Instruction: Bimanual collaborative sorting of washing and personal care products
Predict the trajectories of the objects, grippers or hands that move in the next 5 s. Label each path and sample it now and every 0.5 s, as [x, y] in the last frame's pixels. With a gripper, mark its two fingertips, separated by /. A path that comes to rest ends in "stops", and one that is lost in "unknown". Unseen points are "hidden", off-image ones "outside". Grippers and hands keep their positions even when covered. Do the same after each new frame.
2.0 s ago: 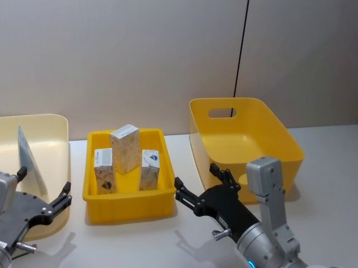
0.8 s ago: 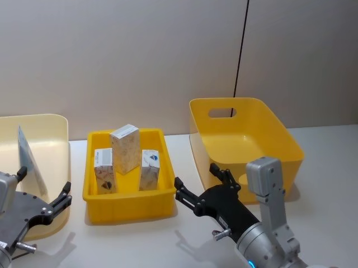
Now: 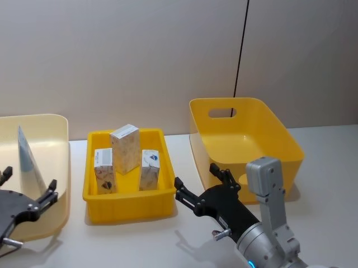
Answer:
blue and white tube: [31, 164] [31, 164] [31, 164] [31, 164] [31, 164] [32, 162] [36, 161] [32, 152] [31, 133] [48, 128] [80, 137]
left gripper: [10, 167]/[55, 180] [0, 165]/[41, 173] [6, 159]/[47, 165] [11, 153]/[53, 158] [14, 148]/[54, 153] [20, 150]/[47, 150] [32, 147]/[40, 150] [26, 136]/[35, 138] [23, 116]/[32, 118] [42, 112]/[51, 116] [75, 121]/[84, 125]

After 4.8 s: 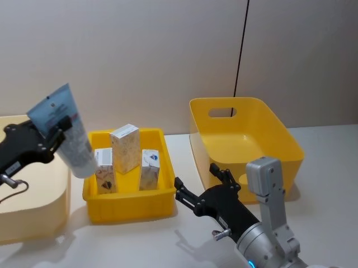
blue and white tube: [65, 131] [102, 145] [112, 150] [121, 154] stops
left gripper: [60, 116]/[69, 120] [97, 128]/[106, 133] [107, 134]/[116, 139] [116, 138]/[125, 143] stops
right gripper: [177, 179]/[212, 165] [177, 179]/[212, 165] [172, 184]/[206, 167] [167, 189]/[199, 170] [157, 195]/[184, 173] [142, 192]/[168, 168] [135, 191]/[161, 166] [132, 191]/[160, 164] [126, 189]/[153, 162] [120, 187]/[146, 163] [113, 185]/[139, 165]

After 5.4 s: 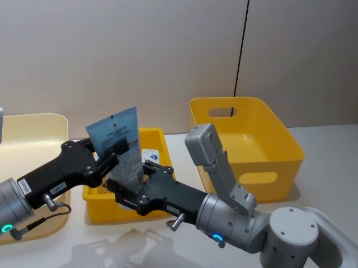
blue and white tube: [120, 156] [120, 157] [136, 152] [174, 136] [220, 110] [256, 91] [265, 94] [257, 109] [244, 140] [239, 143] [238, 143]
left gripper: [118, 139]/[128, 145] [112, 131]/[134, 149] [110, 128]/[136, 153] stops
right gripper: [109, 183]/[133, 166] [110, 182]/[135, 166] [127, 175]/[151, 161] [164, 156]/[188, 147] [207, 128]/[232, 122] [242, 106]/[267, 104] [251, 109]/[276, 109] [245, 124]/[270, 124] [237, 131]/[267, 126] [234, 132]/[268, 127] [229, 122]/[264, 116]

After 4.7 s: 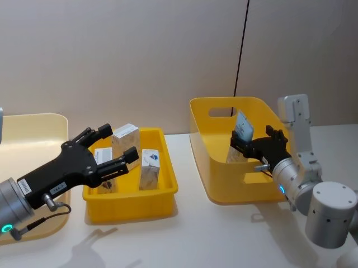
left gripper: [110, 128]/[136, 153] [110, 128]/[136, 153] [106, 132]/[133, 156] [99, 139]/[128, 161] [84, 148]/[117, 168] [62, 158]/[99, 175] [38, 164]/[80, 180] [27, 167]/[71, 182] stops
right gripper: [234, 132]/[268, 127] [226, 116]/[261, 109] [215, 119]/[249, 111] [201, 136]/[236, 126] [185, 163]/[220, 150] [177, 178]/[212, 164] [177, 179]/[212, 165] [172, 176]/[207, 162] [164, 170]/[199, 156] [153, 167]/[187, 154] [142, 166]/[176, 154]

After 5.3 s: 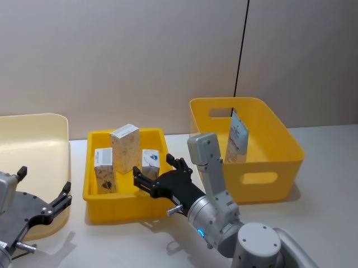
small carton with blue logo: [149, 170] [149, 170] [148, 171] [147, 172] [146, 169] [147, 154] [162, 126] [194, 96] [239, 79] [277, 78] [303, 91]
right gripper: [135, 167]/[168, 155] [133, 169]/[166, 158] [134, 167]/[163, 158] [136, 165]/[159, 159] [137, 160]/[156, 156] [139, 144]/[159, 140] [154, 116]/[175, 113] [186, 85]/[209, 83] [232, 68]/[256, 66] [270, 66]/[294, 64] [295, 78]/[319, 77]

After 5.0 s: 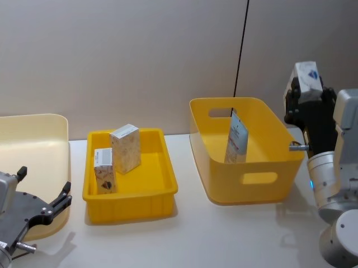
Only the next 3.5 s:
small carton with blue logo: [303, 91] [288, 112] [272, 132] [262, 155] [254, 154] [253, 154] hidden hidden
right gripper: [295, 78]/[319, 77] [280, 98]/[301, 97] [264, 118]/[284, 117] [252, 123]/[281, 123] [247, 123]/[284, 122] [248, 105]/[288, 104] [235, 109]/[275, 106] [223, 118]/[262, 112]

